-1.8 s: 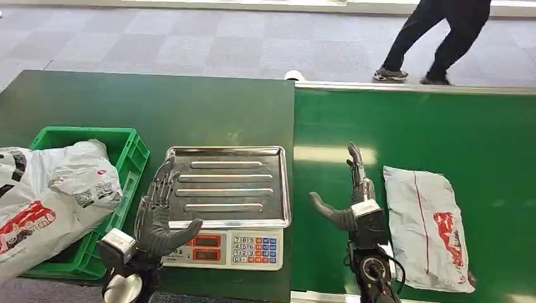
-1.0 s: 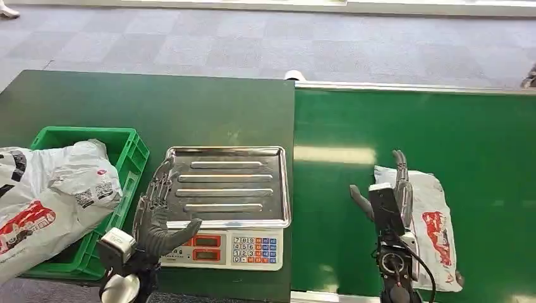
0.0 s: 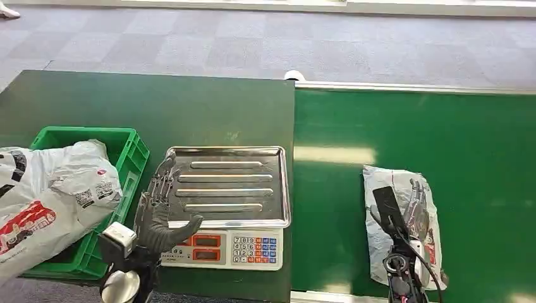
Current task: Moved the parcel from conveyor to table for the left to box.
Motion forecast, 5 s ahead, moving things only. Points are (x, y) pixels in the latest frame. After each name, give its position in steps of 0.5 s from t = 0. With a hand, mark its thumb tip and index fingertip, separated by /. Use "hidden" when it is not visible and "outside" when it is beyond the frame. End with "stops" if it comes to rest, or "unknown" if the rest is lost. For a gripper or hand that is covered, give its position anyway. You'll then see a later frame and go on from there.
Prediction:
white plastic parcel with red print: (404, 227) (397, 227) (390, 225) (383, 223) (376, 221) (372, 216) (373, 205) (355, 153) (322, 132) (283, 152) (270, 165)
left robot hand: (200, 218)/(173, 153) (201, 215)/(173, 151) (201, 212)/(173, 149) (200, 211)/(172, 148) (199, 210)/(171, 147) (198, 209)/(170, 146) (198, 209)/(169, 146) (191, 214)/(161, 153) (187, 216)/(156, 156) (187, 216)/(156, 155) (191, 216)/(161, 154)
right robot hand: (371, 208)/(413, 179) (370, 214)/(408, 187) (363, 219)/(394, 193) (362, 215)/(387, 190) (361, 211)/(380, 188) (361, 206)/(380, 185) (356, 186)/(372, 169) (350, 140)/(356, 127) (323, 124)/(323, 113) (281, 146)/(282, 134) (264, 159)/(264, 147)

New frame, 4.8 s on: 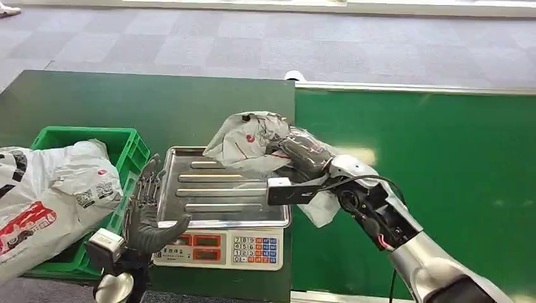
white plastic parcel with red print: (275, 162) (263, 171) (252, 180) stops
long white parcel with red print: hidden hidden hidden hidden hidden (532, 205) (530, 207) (528, 210) (525, 214) (523, 217) (521, 221)
left robot hand: (188, 217)/(157, 156) (195, 214)/(167, 152) (203, 211)/(176, 149) (205, 211)/(179, 149) (207, 211)/(181, 149) (207, 210)/(181, 149) (206, 209)/(179, 147) (208, 208)/(180, 146) (216, 203)/(199, 140) (227, 202)/(225, 142) (239, 203)/(249, 151)
right robot hand: (270, 152)/(271, 141) (254, 169)/(252, 154) (239, 186)/(233, 167) (234, 192)/(221, 164) (232, 195)/(211, 156) (235, 194)/(217, 144) (243, 184)/(249, 124) (306, 169)/(350, 120) (338, 171)/(394, 131) (339, 174)/(394, 135) (338, 175)/(391, 136)

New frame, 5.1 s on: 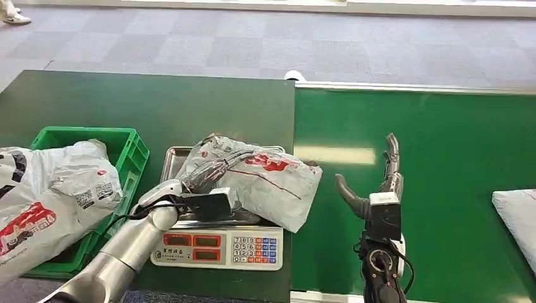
white plastic parcel with red print: (253, 179) (255, 177) (251, 178) (250, 180) (244, 174) (219, 160) (176, 146) (90, 129) (69, 127) (67, 127) (66, 131)
long white parcel with red print: (521, 222) (518, 224) (516, 229) (514, 234) (513, 234) (511, 237) (508, 239) (506, 239) (503, 240) (500, 241) (496, 242)
left robot hand: (241, 203)/(254, 152) (250, 189)/(260, 154) (250, 179)/(255, 167) (244, 177)/(250, 167) (240, 173)/(246, 162) (216, 163)/(224, 151) (177, 152)/(186, 136) (97, 146)/(95, 125) (73, 151)/(65, 128) (71, 152)/(63, 129) (71, 154)/(61, 131)
right robot hand: (338, 176)/(390, 136) (344, 181)/(397, 141) (344, 182)/(396, 143) (343, 183)/(394, 144) (339, 184)/(389, 144) (341, 185)/(392, 146) (343, 193)/(393, 155) stops

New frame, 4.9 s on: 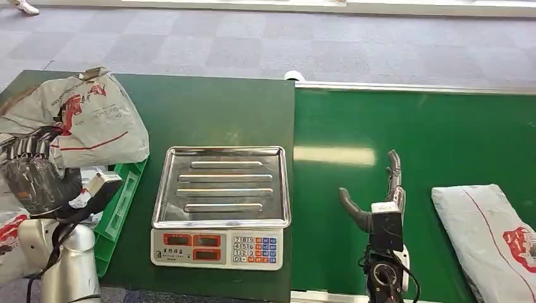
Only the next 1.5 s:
white plastic parcel with red print: (66, 128) (65, 142) (64, 155) (64, 169)
long white parcel with red print: (497, 242) (492, 242) (486, 243) (481, 244)
left robot hand: (70, 152)/(62, 130) (72, 159)/(55, 135) (73, 166)/(47, 140) (75, 173)/(40, 146)

